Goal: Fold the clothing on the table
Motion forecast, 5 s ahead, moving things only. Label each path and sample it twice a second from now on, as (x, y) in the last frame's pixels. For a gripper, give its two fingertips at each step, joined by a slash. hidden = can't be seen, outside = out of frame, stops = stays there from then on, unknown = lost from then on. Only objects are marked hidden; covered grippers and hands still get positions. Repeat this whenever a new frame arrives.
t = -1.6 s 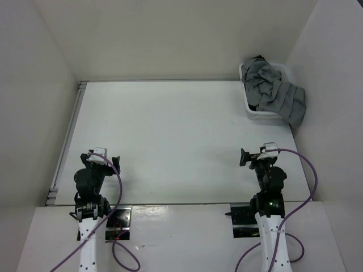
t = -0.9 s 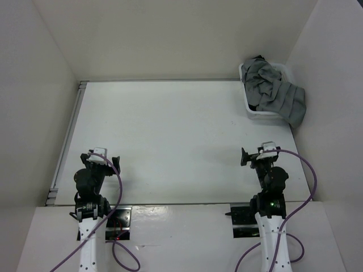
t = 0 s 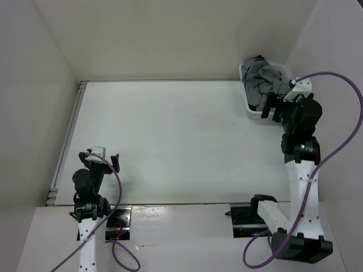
grey pleated skirt: (273, 91) (273, 91) (273, 91) (273, 91) (273, 91) (274, 89) (252, 89) (209, 116) (186, 148) (171, 168) (171, 168)
robot's left gripper: (98, 151)/(118, 153) (49, 82)/(81, 84) (85, 115)/(106, 114) (94, 121)/(113, 121) (93, 122)/(112, 123) (92, 122)/(112, 122) (93, 122)/(112, 122) (95, 122)/(114, 123) (97, 121)/(116, 123) (126, 131)/(140, 138) (110, 129)/(127, 135)
robot's right gripper: (265, 102)/(289, 103) (245, 100)/(267, 98) (253, 96)/(275, 97) (264, 96)/(282, 100) (261, 96)/(276, 98) (265, 90)/(265, 90) (259, 45)/(259, 45) (230, 64)/(231, 63) (208, 120)/(225, 107) (210, 124)/(226, 112) (196, 145)/(208, 133)

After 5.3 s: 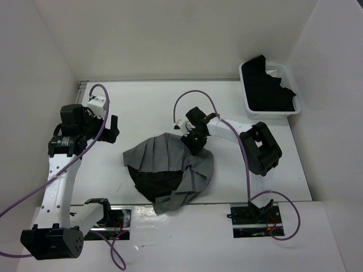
grey pleated skirt: (171, 168) (182, 146) (198, 124) (196, 129) (196, 130) (195, 130) (192, 138) (189, 147) (186, 155) (186, 156) (182, 160)
robot's left gripper: (99, 126)/(119, 131) (101, 132)/(120, 136) (101, 132)/(120, 137) stops
robot's right gripper: (193, 154)/(195, 151) (205, 117)/(205, 117) (195, 120)/(197, 119) (197, 132)/(207, 118) (201, 134)/(213, 122) (206, 127)/(206, 127) (181, 141)/(182, 138) (195, 147)/(204, 130) (194, 150)/(202, 132) (197, 154)/(197, 154) (185, 189)/(184, 169)

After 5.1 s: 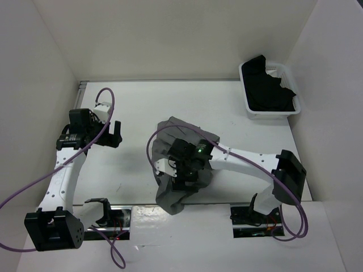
grey pleated skirt: (181, 162) (182, 162) (183, 163) (183, 163) (183, 163) (184, 163) (188, 149) (179, 160) (175, 163) (169, 166) (166, 168)
robot's left gripper: (103, 134)/(121, 139) (105, 134)/(123, 139) (106, 134)/(124, 140) (106, 135)/(123, 140) (106, 136)/(123, 141) (106, 136)/(123, 141) (106, 136)/(123, 141) (110, 128)/(128, 139) (130, 131)/(140, 147) (139, 125)/(143, 145) (145, 131)/(147, 149)
robot's right gripper: (187, 193)/(185, 173) (188, 168)/(188, 145) (203, 154)/(212, 138) (202, 147)/(212, 133) (202, 147)/(210, 135) (206, 142)/(206, 142) (191, 107)/(191, 107) (171, 132)/(171, 132) (162, 135)/(162, 135) (157, 144)/(157, 144) (150, 149)/(150, 149)

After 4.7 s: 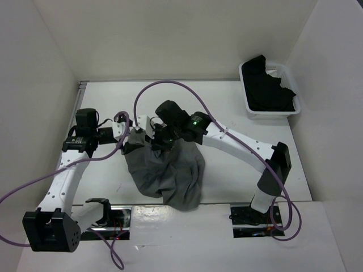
grey pleated skirt: (167, 168) (165, 169) (165, 169) (165, 169) (166, 167) (165, 166) (164, 167) (163, 167) (159, 167) (151, 166) (145, 166)
robot's left gripper: (141, 126)/(144, 145) (147, 135)/(148, 152) (150, 139)/(150, 153) (151, 138)/(151, 154) (147, 135)/(148, 152) (147, 131)/(148, 149) (146, 127)/(147, 144) (147, 135)/(147, 139) (139, 129)/(139, 129) (132, 128)/(132, 130) (130, 127)/(131, 131)
robot's right gripper: (153, 148)/(153, 148) (150, 149)/(150, 149) (152, 148)/(152, 148) (153, 148)/(153, 148) (154, 128)/(154, 128) (152, 130)/(152, 130) (149, 135)/(149, 135) (145, 140)/(145, 140) (159, 129)/(166, 112) (172, 129)/(179, 118) (172, 136)/(173, 128)

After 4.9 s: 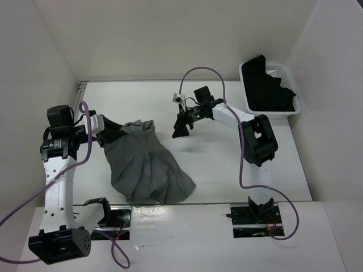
grey pleated skirt: (145, 165) (145, 167) (149, 166) (156, 162) (160, 162) (156, 168) (147, 166) stops
robot's left gripper: (130, 128)/(131, 131) (129, 127)/(130, 132) (130, 131)/(130, 131) (139, 109)/(139, 109) (162, 120)/(162, 120) (152, 139)/(153, 141) (127, 133)/(127, 133) (119, 132)/(119, 132) (118, 135)/(118, 135) stops
robot's right gripper: (172, 137)/(174, 128) (170, 140)/(167, 131) (171, 146)/(168, 138) (198, 119)/(202, 106) (203, 124)/(210, 110) (202, 125)/(209, 111) (189, 132)/(197, 118) (168, 135)/(178, 125) (165, 130)/(173, 123) (164, 130)/(172, 123) (163, 132)/(170, 126)

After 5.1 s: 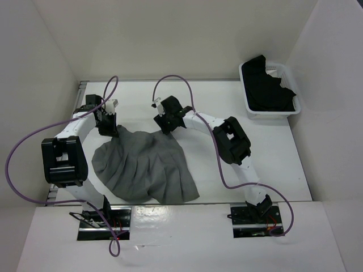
grey pleated skirt: (146, 165) (145, 166) (144, 167) (147, 164) (150, 161) (153, 157) (154, 157) (155, 158) (156, 158) (159, 151) (162, 137)
robot's left gripper: (118, 136)/(118, 136) (118, 136)/(118, 136) (118, 136)/(118, 136) (116, 135)/(117, 135) (111, 128)/(120, 128) (120, 120)/(126, 119) (122, 127)/(128, 126) (127, 126)/(129, 125) (132, 127)/(133, 127) (127, 107)/(128, 108) (118, 96)/(119, 97)
robot's right gripper: (163, 132)/(170, 127) (163, 135)/(169, 129) (164, 135)/(165, 135) (170, 132)/(170, 132) (185, 123)/(185, 123) (185, 126)/(185, 126) (186, 126)/(186, 126) (186, 128)/(186, 128) (187, 128)/(187, 128) (191, 106)/(191, 106) (199, 90)/(199, 90)

